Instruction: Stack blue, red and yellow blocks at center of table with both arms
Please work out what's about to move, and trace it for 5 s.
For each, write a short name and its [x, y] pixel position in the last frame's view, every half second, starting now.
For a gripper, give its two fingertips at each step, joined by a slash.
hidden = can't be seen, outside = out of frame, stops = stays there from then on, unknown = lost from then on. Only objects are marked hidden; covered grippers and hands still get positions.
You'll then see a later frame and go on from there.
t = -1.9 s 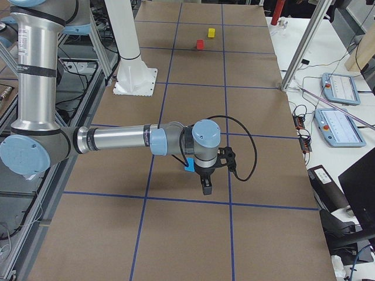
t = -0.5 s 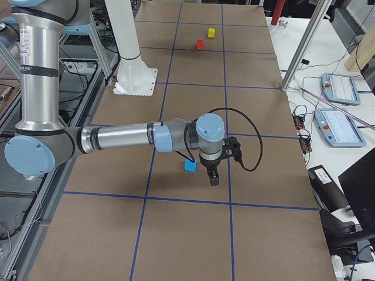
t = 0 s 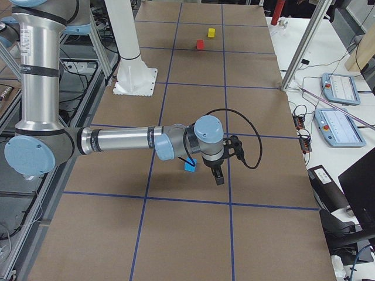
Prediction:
blue block: [190, 165] [190, 165] [190, 165] [191, 164] [194, 159] [197, 155] [210, 126] [217, 101] [213, 92] [210, 83] [210, 83]
robot's right gripper: [213, 162]/[219, 181] [210, 153]/[210, 171] [200, 152]/[198, 168] [194, 155]/[192, 170] [191, 159]/[189, 173] [194, 156]/[194, 164] [213, 121]/[215, 128] [217, 91]/[218, 97] [212, 80]/[212, 85] [209, 82]/[210, 87] [214, 73]/[214, 82]

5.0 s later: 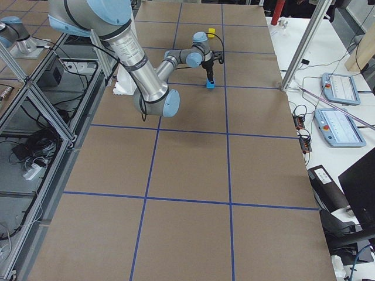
red block: hidden hidden [200, 44] [200, 44] [200, 44] [200, 44] [200, 44] [203, 49] [210, 57] [212, 65] [212, 74]
robot's left gripper: outside outside [219, 3]/[215, 8] [210, 26]/[208, 32] [204, 37]/[202, 43] [202, 40]/[201, 47] [202, 44]/[201, 48] [206, 44]/[204, 48] [213, 52]/[211, 57] [215, 67]/[214, 72] [213, 74]/[213, 79]
robot's right gripper: [214, 74]/[214, 82] [235, 68]/[237, 79] [256, 95]/[263, 108] [251, 131]/[262, 147] [248, 137]/[260, 153] [248, 137]/[260, 153] [249, 136]/[261, 152] [248, 141]/[260, 157] [244, 153]/[253, 171] [242, 158]/[250, 176] [242, 158]/[250, 177]

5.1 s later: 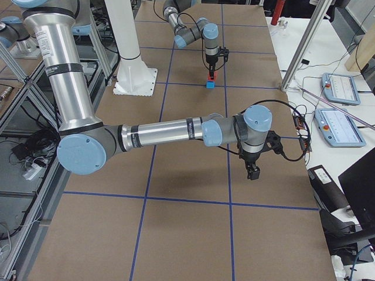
robot's left gripper: [213, 75]/[212, 80] [212, 75]/[212, 80] [212, 75]/[212, 80] [212, 75]/[212, 80] [212, 75]/[212, 80] [212, 75]/[211, 80] [212, 73]/[211, 81] [214, 62]/[213, 70] [221, 28]/[217, 35] [218, 15]/[214, 21] [217, 20]/[214, 26]

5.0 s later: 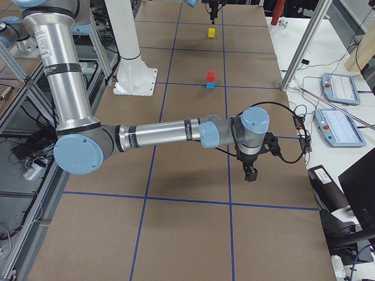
yellow block: [212, 33] [212, 33] [212, 33] [212, 33] [213, 35] [212, 48] [211, 60] [211, 68] stops
robot's left gripper: [217, 20]/[214, 26] [216, 25]/[214, 30] [213, 30]/[212, 35] [213, 33]/[212, 36] [218, 31]/[217, 35] [217, 43]/[216, 47] [213, 61]/[212, 66] [212, 67]/[211, 72] stops

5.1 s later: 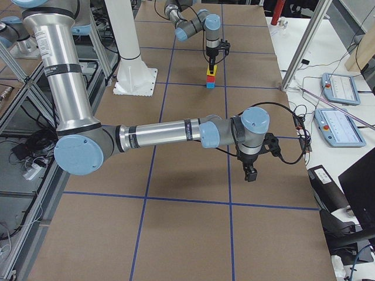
robot's left gripper: [212, 69]/[212, 74] [213, 70]/[212, 75] [213, 69]/[212, 75] [214, 65]/[213, 74] [220, 42]/[218, 49] [227, 6]/[222, 13] outside outside outside/[205, 0] stops
robot's right gripper: [240, 160]/[247, 179] [240, 160]/[247, 179] [240, 160]/[248, 178] [241, 159]/[248, 178] [238, 163]/[244, 182] [226, 181]/[232, 201] [222, 190]/[227, 212] [221, 192]/[226, 214] [218, 195]/[222, 217] [214, 197]/[218, 219] [213, 190]/[216, 212]

